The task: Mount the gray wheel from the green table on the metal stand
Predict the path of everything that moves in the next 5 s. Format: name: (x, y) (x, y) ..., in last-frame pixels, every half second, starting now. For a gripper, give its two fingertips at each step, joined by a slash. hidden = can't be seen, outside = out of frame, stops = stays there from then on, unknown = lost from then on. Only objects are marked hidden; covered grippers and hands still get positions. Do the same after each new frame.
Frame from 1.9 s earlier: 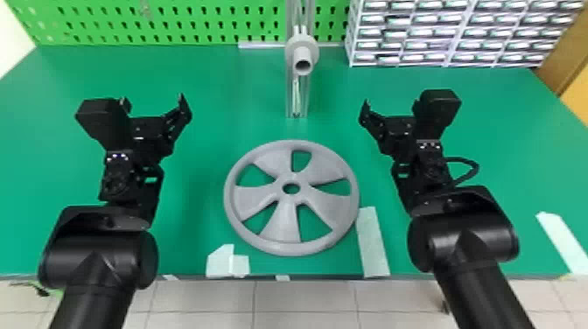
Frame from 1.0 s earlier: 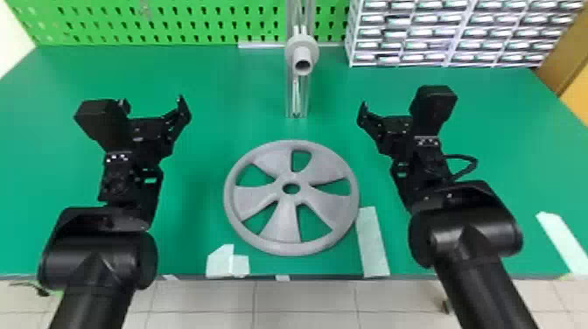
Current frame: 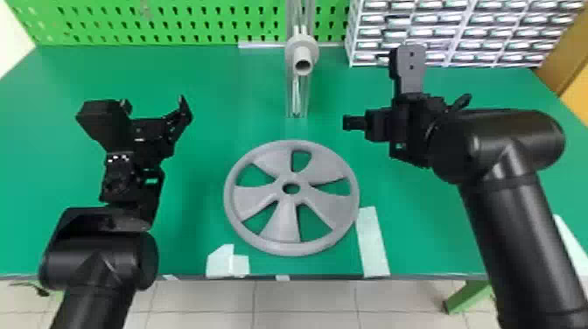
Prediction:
robot's left gripper: (128, 96)/(180, 93) (131, 96)/(183, 94) (137, 97)/(189, 96) (140, 96)/(192, 96) stops
robot's right gripper: (349, 116)/(388, 113) (344, 137)/(381, 133) (348, 152)/(385, 150) (347, 161)/(383, 159) (339, 162)/(375, 160) (337, 166)/(374, 163) (336, 173)/(372, 169) (336, 176)/(371, 174) (338, 178)/(363, 177) (336, 182)/(359, 181) (337, 185)/(353, 185)

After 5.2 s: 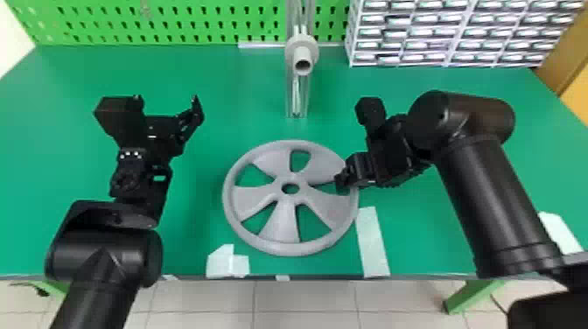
gray five-spoke wheel: (290, 196) (287, 193) (287, 192) (287, 185) (290, 176) (289, 166) (288, 158) (288, 151) (289, 145) (290, 138) (289, 124)
robot's left gripper: (141, 92)/(193, 93) (141, 92)/(194, 93) (141, 92)/(194, 93) (142, 93)/(194, 94) (140, 100)/(194, 99) (144, 114)/(199, 113) (143, 112)/(200, 110) (144, 114)/(202, 112) (144, 124)/(201, 119) (149, 127)/(205, 122) (163, 137)/(216, 130)
robot's right gripper: (338, 185)/(351, 184) (342, 185)/(347, 185) (342, 184)/(346, 184) (342, 176)/(347, 176) (348, 165)/(352, 164) (347, 153)/(352, 152) (346, 148)/(352, 147) (351, 138)/(356, 138) (351, 133)/(357, 132) (356, 121)/(362, 120) (358, 109)/(364, 108)

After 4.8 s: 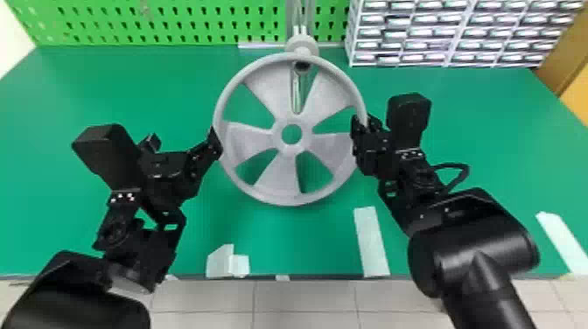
gray five-spoke wheel: (290, 130) (287, 115) (284, 103) (281, 99) (278, 96) (275, 92) (274, 90) (275, 85) (275, 84) (284, 80) (293, 77)
robot's left gripper: (158, 133)/(211, 127) (172, 149)/(221, 139) (189, 163)/(231, 150) (199, 160)/(237, 144) (198, 144)/(237, 129) (196, 135)/(234, 120) (199, 133)/(236, 118) (207, 126)/(233, 115) (208, 113)/(222, 107) (213, 108)/(222, 105) (226, 100)/(234, 97)
robot's right gripper: (358, 114)/(364, 113) (357, 100)/(363, 99) (357, 90)/(363, 90) (354, 88)/(360, 87) (353, 88)/(359, 88) (350, 86)/(356, 86) (351, 83)/(357, 83) (352, 81)/(359, 81) (353, 80)/(359, 80) (356, 82)/(363, 81) (371, 77)/(377, 77)

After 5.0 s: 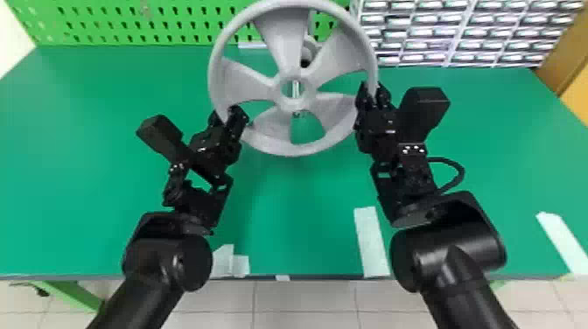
gray five-spoke wheel: (293, 77) (299, 68) (302, 63) (301, 61) stops
robot's left gripper: (226, 100)/(234, 97) (228, 88)/(237, 85) (231, 83)/(240, 80) (230, 78)/(240, 76) (225, 76)/(235, 73) (230, 74)/(240, 72) (229, 72)/(238, 70) (230, 75)/(239, 73) (229, 75)/(239, 73) (227, 73)/(237, 71) (227, 69)/(236, 67)
robot's right gripper: (371, 77)/(377, 77) (375, 73)/(382, 73) (379, 67)/(385, 67) (380, 64)/(387, 64) (380, 62)/(387, 62) (381, 59)/(387, 60) (384, 56)/(390, 56) stops

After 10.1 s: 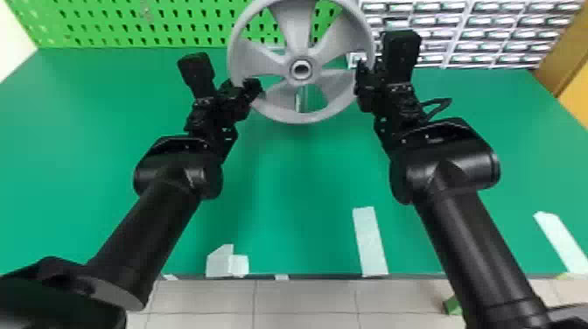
robot's left gripper: (230, 78)/(241, 77) (228, 74)/(240, 72) (226, 72)/(239, 70) (223, 74)/(244, 71) (221, 75)/(247, 71) (220, 75)/(247, 70) (222, 73)/(249, 68) (223, 70)/(250, 66) stops
robot's right gripper: (375, 62)/(380, 61) (372, 60)/(378, 59) (369, 60)/(375, 59) (369, 59)/(376, 58) (372, 60)/(400, 59) (365, 63)/(396, 61) (362, 63)/(393, 61) (362, 62)/(394, 60) (362, 60)/(394, 58) stops

